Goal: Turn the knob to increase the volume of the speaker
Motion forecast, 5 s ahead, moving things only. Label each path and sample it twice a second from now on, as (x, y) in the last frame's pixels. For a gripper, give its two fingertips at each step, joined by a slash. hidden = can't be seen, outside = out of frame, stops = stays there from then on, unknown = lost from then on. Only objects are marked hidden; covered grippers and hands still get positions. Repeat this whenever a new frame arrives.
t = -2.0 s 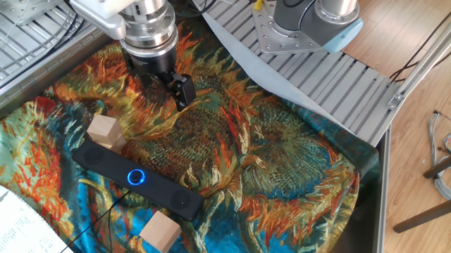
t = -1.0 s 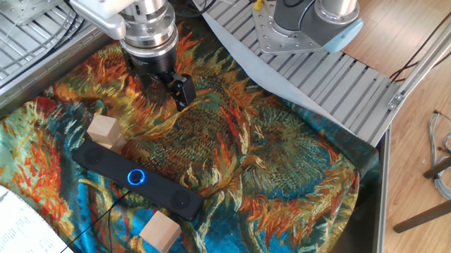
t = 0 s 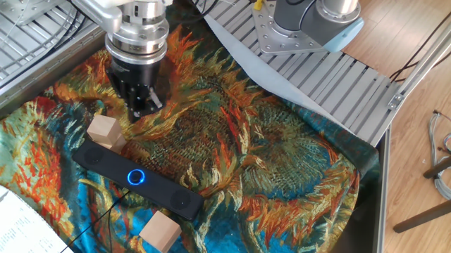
gripper: (136, 117)/(135, 117) (155, 112)/(155, 112) (169, 107)/(168, 106) (163, 116)/(162, 115) (149, 129)/(148, 129) (146, 136)/(145, 136) (148, 139)/(148, 138) (146, 143)/(142, 140) (149, 145)/(132, 138) (150, 152)/(114, 137) (145, 156)/(104, 141)

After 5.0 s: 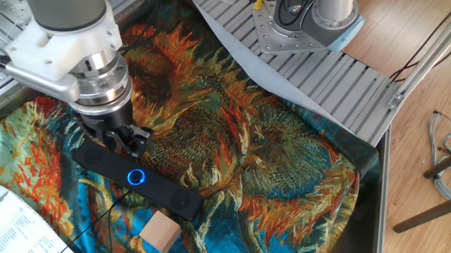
gripper: (144, 157)/(104, 141) (143, 155)/(112, 144) (143, 160)/(116, 151) (141, 165)/(115, 155) (142, 162)/(116, 152) (137, 165)/(112, 155) (138, 168)/(116, 158) (142, 168)/(121, 158) (142, 171)/(122, 162) (141, 176)/(122, 168) (140, 180)/(122, 173)

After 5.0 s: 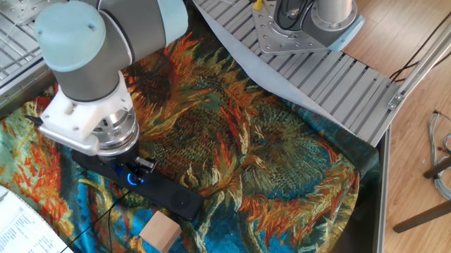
gripper: (140, 180)/(122, 172) (141, 180)/(123, 173) (143, 178)/(125, 173) (143, 178)/(123, 176) (143, 177)/(122, 177) (147, 174)/(126, 177) (141, 172)/(121, 178) (146, 174)/(126, 183) (153, 173)/(134, 184) (146, 167)/(128, 180) (142, 165)/(125, 178)

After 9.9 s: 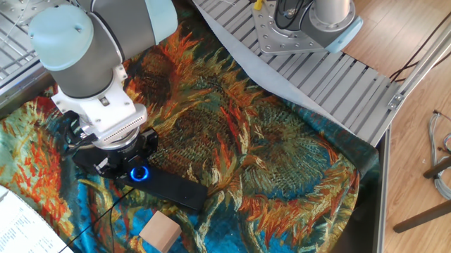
gripper: (148, 164)/(131, 176) (149, 164)/(133, 175) (147, 166)/(132, 175) (144, 168)/(129, 178) (144, 168)/(129, 179) (147, 167)/(130, 178) (149, 167)/(132, 178) (148, 170)/(132, 180) (147, 171)/(132, 181) stops

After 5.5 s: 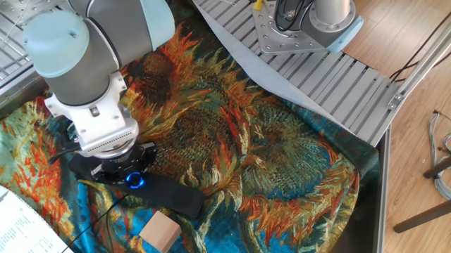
black speaker with blue-lit knob: (137, 182) (136, 184) (135, 185) (134, 187) (130, 188) stops
gripper: (143, 176)/(132, 182) (141, 179)/(131, 183) (139, 181)/(130, 184) (137, 183)/(130, 184) (133, 185)/(126, 185) (129, 186)/(125, 185) (127, 187)/(124, 186) (127, 186)/(124, 185) (128, 187)/(126, 186) stops

